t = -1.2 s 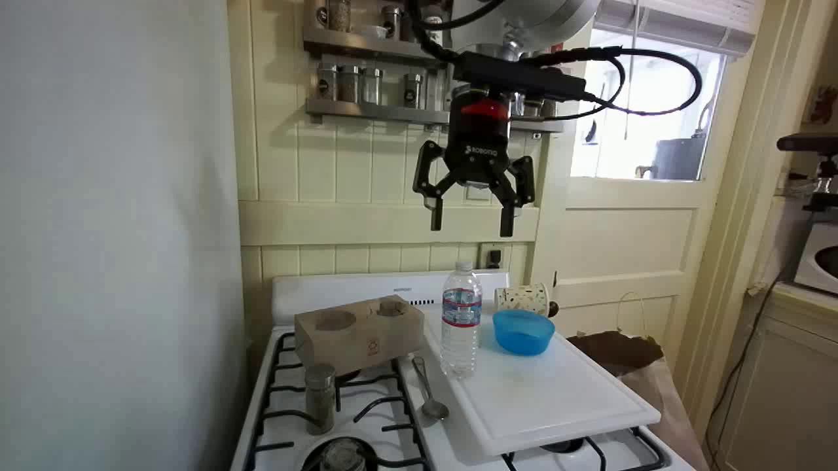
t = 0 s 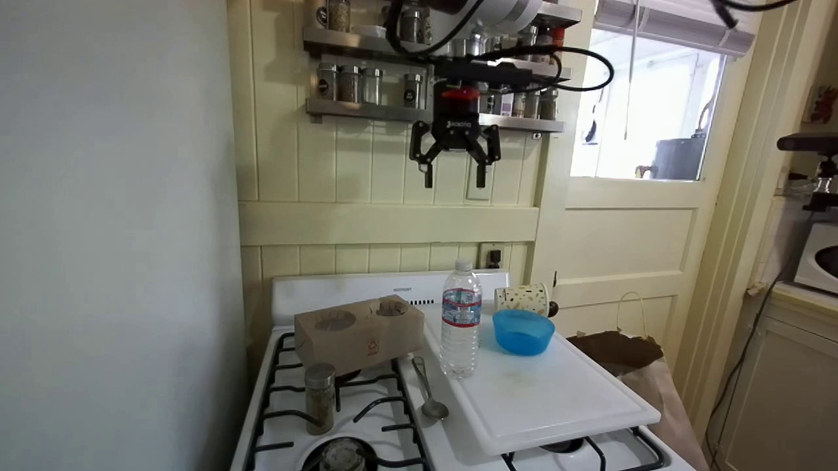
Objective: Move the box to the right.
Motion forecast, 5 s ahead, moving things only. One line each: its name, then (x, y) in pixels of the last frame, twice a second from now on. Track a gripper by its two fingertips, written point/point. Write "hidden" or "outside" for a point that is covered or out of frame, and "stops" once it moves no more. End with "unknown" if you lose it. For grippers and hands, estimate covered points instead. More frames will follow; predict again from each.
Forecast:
brown cardboard box with two holes: (359, 336) (359, 336) (359, 336) (359, 336) (359, 336) (359, 336) (360, 336) (357, 331) (369, 320) (388, 307) (401, 297)
gripper: (480, 188)/(433, 189) (463, 213)/(418, 219) (429, 224)/(388, 224) (414, 272)/(375, 272) (420, 276)/(381, 278) (422, 299)/(387, 303) (416, 318)/(394, 321) (404, 321)/(401, 321) (410, 308)/(407, 309) (435, 302)/(432, 302) (447, 299)/(444, 299)

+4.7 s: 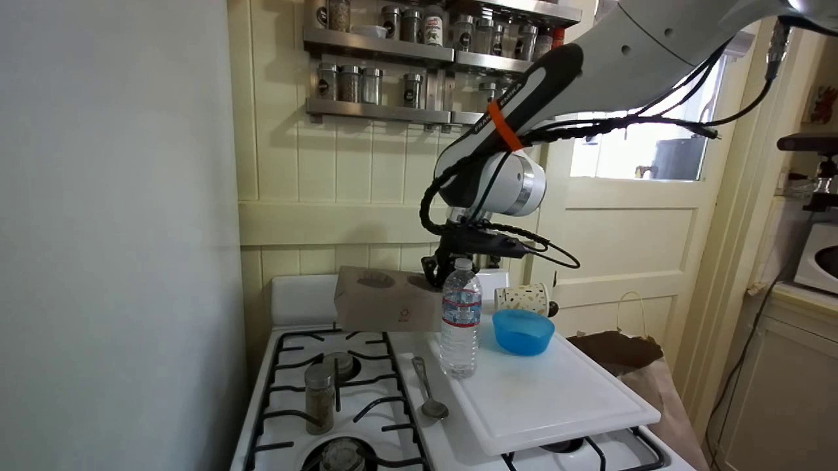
brown cardboard box with two holes: (394, 301) (407, 294) (421, 286) (434, 284) (448, 293) (458, 301) stops
gripper: (440, 303)/(437, 303) (456, 294)/(453, 293) (467, 289)/(464, 288) (478, 291)/(475, 291) (482, 296)/(479, 296) (497, 297)/(494, 298) (500, 296)/(482, 298) (502, 285)/(469, 289) (494, 278)/(460, 281) (511, 281)/(474, 280) (532, 292)/(493, 279)

